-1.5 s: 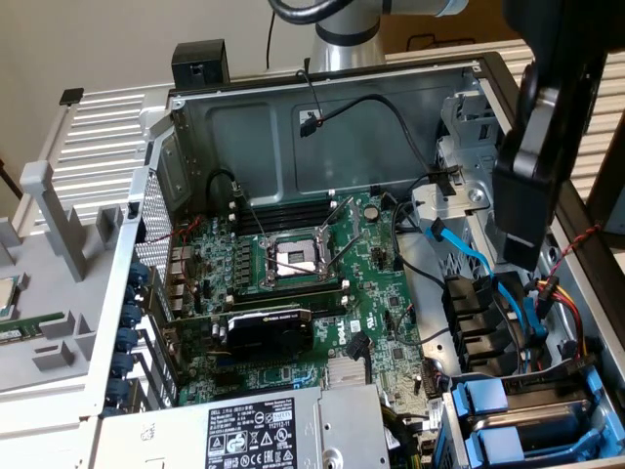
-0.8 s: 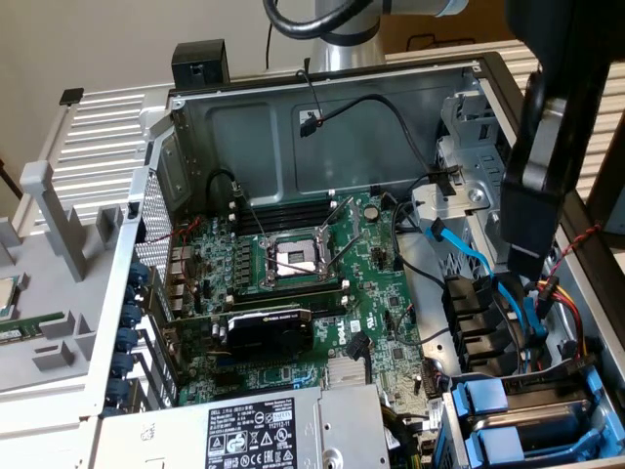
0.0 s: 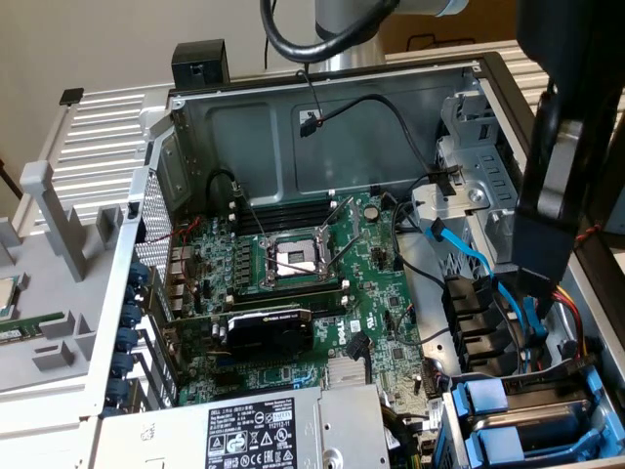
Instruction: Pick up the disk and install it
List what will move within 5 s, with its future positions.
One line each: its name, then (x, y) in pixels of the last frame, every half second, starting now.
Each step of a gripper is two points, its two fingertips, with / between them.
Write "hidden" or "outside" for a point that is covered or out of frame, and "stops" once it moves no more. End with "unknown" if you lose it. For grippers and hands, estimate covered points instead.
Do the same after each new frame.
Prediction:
black robot gripper: (526, 274)/(532, 294) (529, 278)/(535, 300) (531, 283)/(537, 306) (533, 288)/(539, 312) (535, 292)/(542, 317) (538, 295)/(545, 323) (540, 297)/(548, 328) (542, 299)/(552, 333) (545, 300)/(555, 338) (547, 301)/(558, 343) (548, 302)/(560, 349)

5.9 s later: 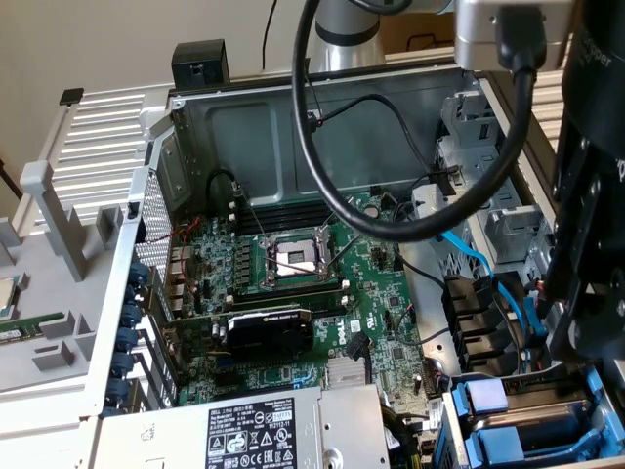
black robot gripper: (551, 303)/(563, 359) (553, 306)/(566, 366) (554, 309)/(567, 372) (554, 312)/(569, 377) (553, 315)/(570, 380) (552, 318)/(572, 383) (553, 322)/(574, 386) (555, 327)/(577, 390) (557, 331)/(582, 392) (559, 335)/(585, 395) (560, 339)/(586, 398)

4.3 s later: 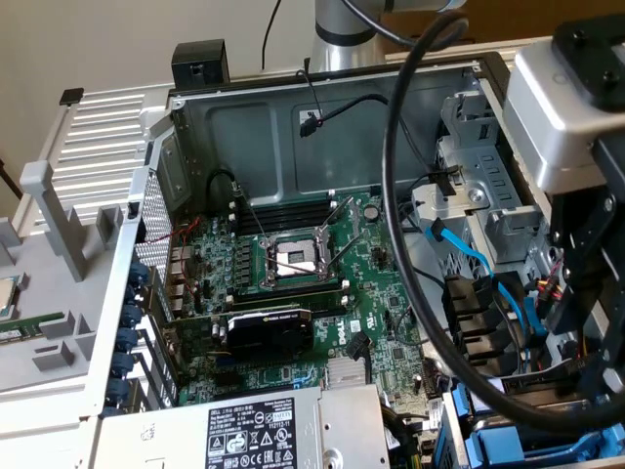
black robot gripper: (559, 333)/(585, 394) (560, 337)/(586, 397) (560, 341)/(587, 400) (561, 345)/(588, 403) (560, 347)/(587, 406) (561, 351)/(588, 410) (562, 353)/(589, 410) (562, 349)/(588, 405) (562, 349)/(589, 405) (561, 351)/(588, 407) (560, 354)/(586, 410)

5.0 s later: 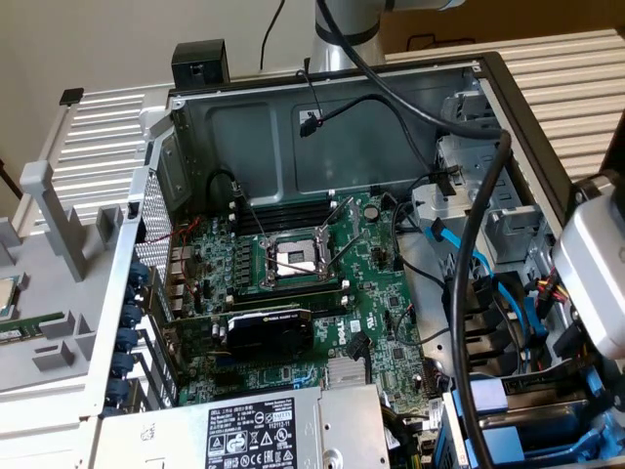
black robot gripper: (560, 354)/(586, 410) (557, 353)/(583, 410) (554, 353)/(581, 409) (551, 353)/(578, 408) (548, 352)/(575, 407) (546, 351)/(574, 405) (545, 349)/(572, 403) (543, 347)/(570, 400) (543, 348)/(569, 399) stops

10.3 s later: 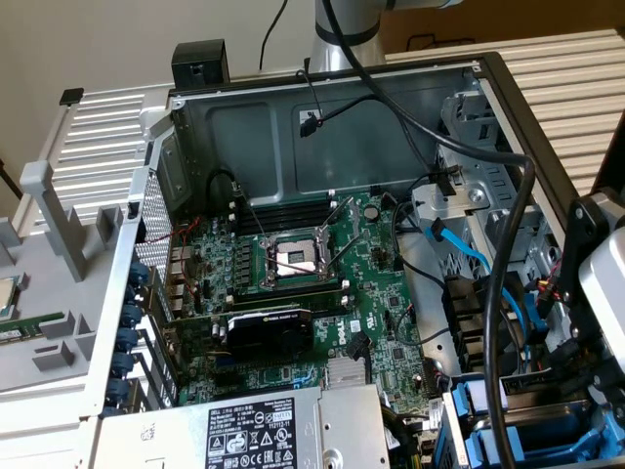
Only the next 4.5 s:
black robot gripper: (548, 362)/(561, 385) (548, 362)/(560, 385) (546, 363)/(559, 387) (546, 363)/(559, 387) (547, 364)/(559, 385) (551, 366)/(559, 382) (551, 366)/(559, 382) (551, 366)/(559, 382) (553, 362)/(561, 378) (555, 355)/(564, 372)

